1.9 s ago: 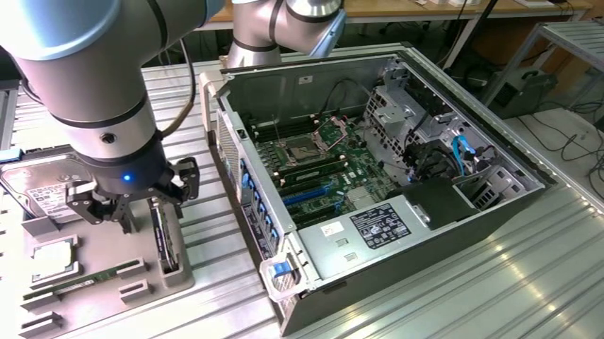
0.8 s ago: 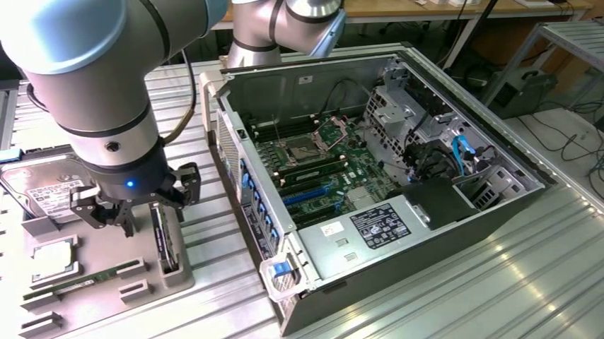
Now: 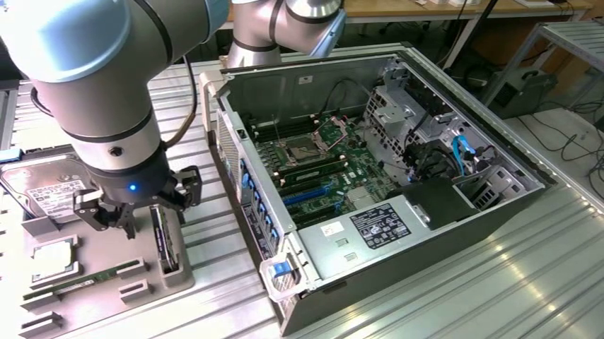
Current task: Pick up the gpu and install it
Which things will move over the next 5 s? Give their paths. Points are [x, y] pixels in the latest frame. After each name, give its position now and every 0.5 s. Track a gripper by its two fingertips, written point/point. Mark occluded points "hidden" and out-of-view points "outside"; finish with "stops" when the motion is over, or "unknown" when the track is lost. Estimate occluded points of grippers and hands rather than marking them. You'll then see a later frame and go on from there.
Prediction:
gripper: [180, 220]/[135, 232] [181, 221]/[137, 234] [182, 222]/[138, 235] [182, 224]/[139, 236] [183, 225]/[140, 237] [184, 226]/[141, 238] [181, 227]/[146, 237] [178, 229]/[149, 237] [175, 230]/[152, 236] stops

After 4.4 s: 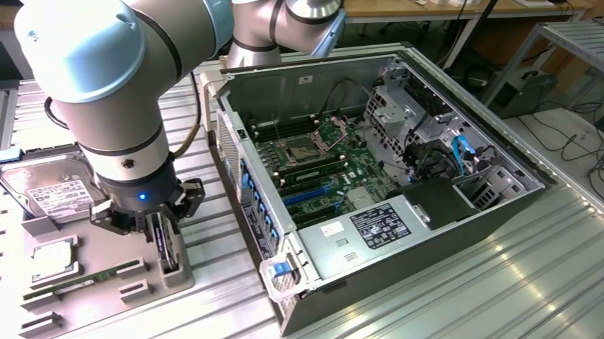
slim graphics card: [163, 236] [163, 236] [163, 236] [163, 236] [163, 236] [163, 236] [163, 236] [162, 234] [161, 231] [160, 228] [157, 225]
gripper: [175, 230]/[152, 236] [172, 231]/[156, 236] [170, 232]/[158, 235] [170, 232]/[158, 235] [170, 232]/[158, 235] [170, 232]/[158, 235] [170, 231]/[158, 235] [169, 230]/[157, 233] [168, 226]/[156, 230] [167, 224]/[154, 227] [166, 220]/[153, 224]

